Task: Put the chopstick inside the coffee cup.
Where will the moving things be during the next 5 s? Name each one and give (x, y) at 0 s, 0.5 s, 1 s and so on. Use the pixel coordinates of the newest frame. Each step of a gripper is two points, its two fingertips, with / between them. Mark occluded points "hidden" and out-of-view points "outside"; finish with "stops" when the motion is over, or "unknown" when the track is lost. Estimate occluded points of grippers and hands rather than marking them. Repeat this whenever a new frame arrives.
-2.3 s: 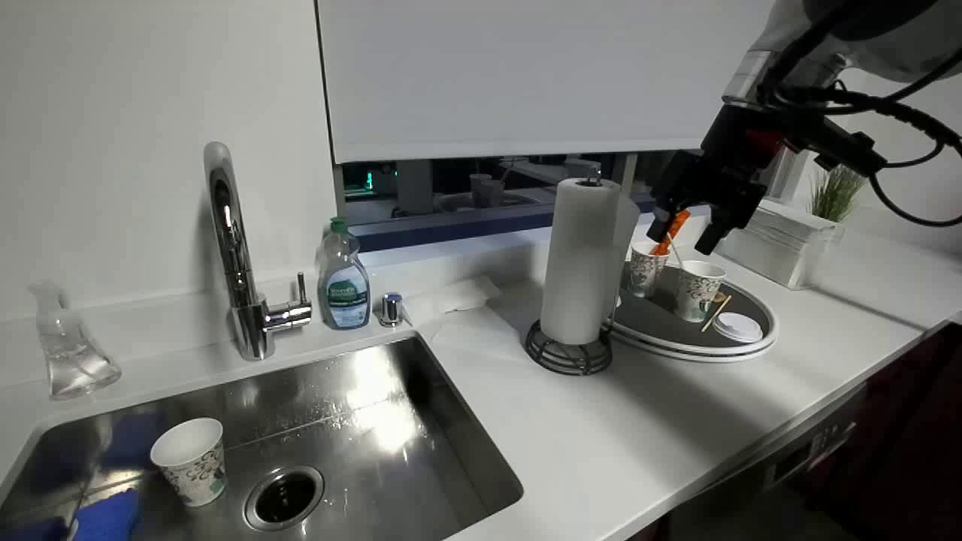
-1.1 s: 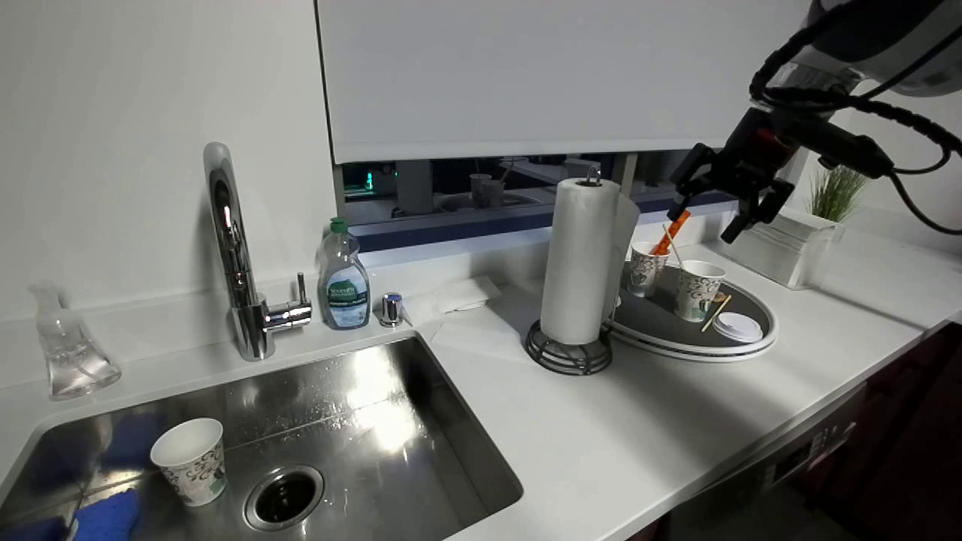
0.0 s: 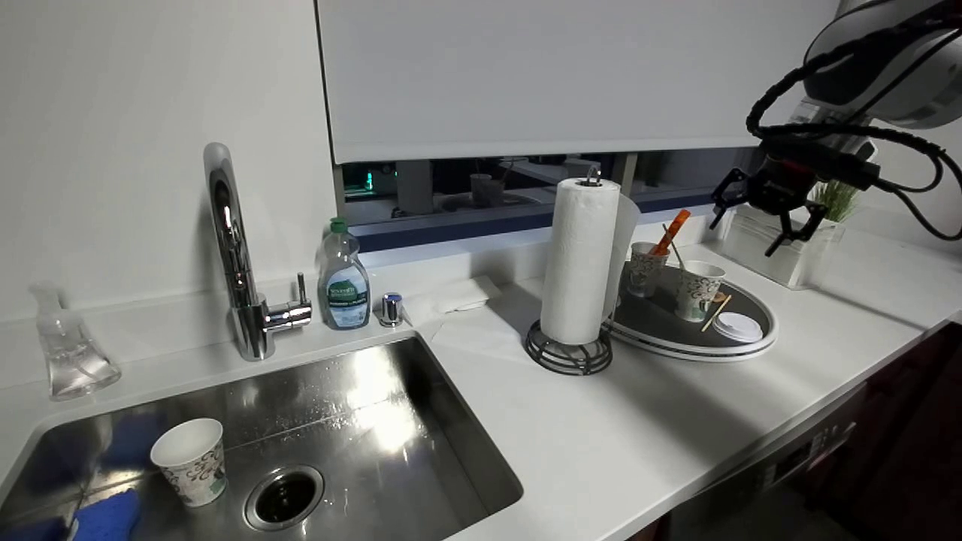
gripper: (766, 255)/(715, 231) (784, 264)/(736, 242) (774, 262)/(728, 242) (769, 274)/(726, 254) (769, 276)/(728, 257) (772, 279)/(730, 261) (771, 288)/(728, 272) (759, 303)/(730, 292) (742, 295)/(720, 286) (728, 300)/(715, 295) (726, 303)/(715, 298)

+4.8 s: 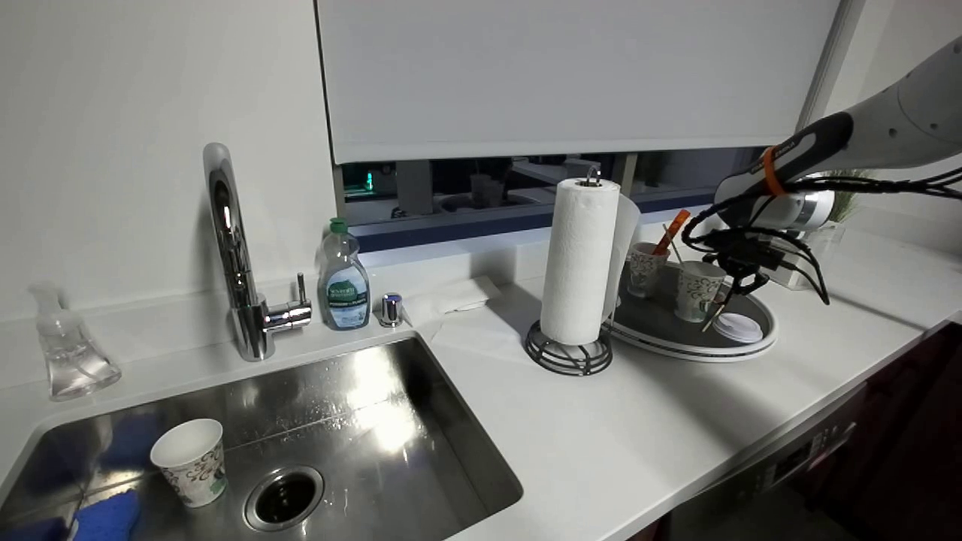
wooden chopstick: (716, 314) (716, 314) (716, 316) (714, 308) (736, 275) (765, 234) (781, 192) (782, 186) (769, 177) (733, 204) (720, 225)
gripper: (726, 303)/(715, 299) (727, 303)/(717, 299) (729, 306)/(719, 302) (727, 303)/(725, 302) (757, 264)/(754, 263) (781, 211)/(778, 211) (796, 157)/(793, 157) (795, 156)/(792, 155) (780, 131)/(777, 131) (732, 167)/(729, 167) (728, 179)/(725, 179)

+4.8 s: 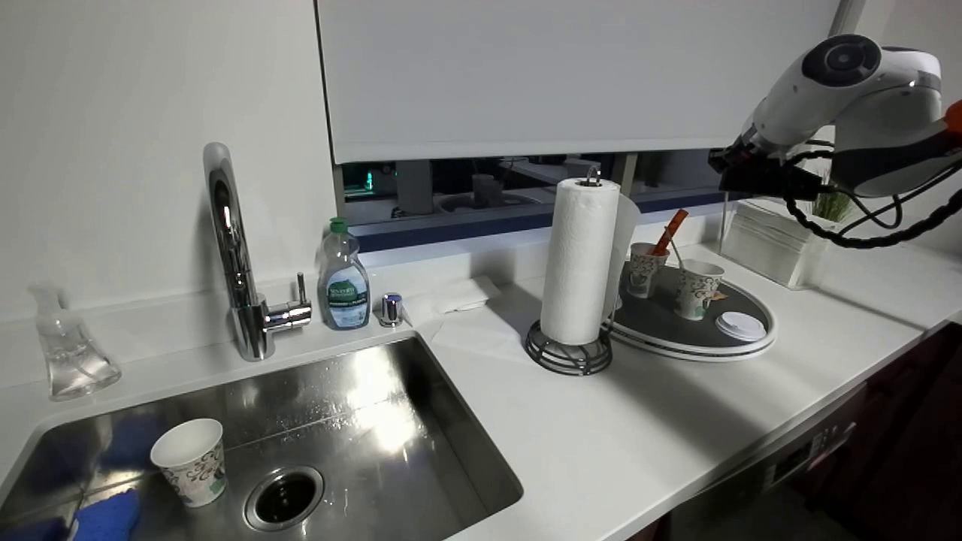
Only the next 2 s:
wooden chopstick: (723, 221) (715, 232) (708, 245) (702, 258) (696, 270)
gripper: (729, 178)/(726, 178) (721, 177)/(718, 177) (708, 189)/(706, 189) (702, 212)/(699, 212) (725, 203)/(698, 203)

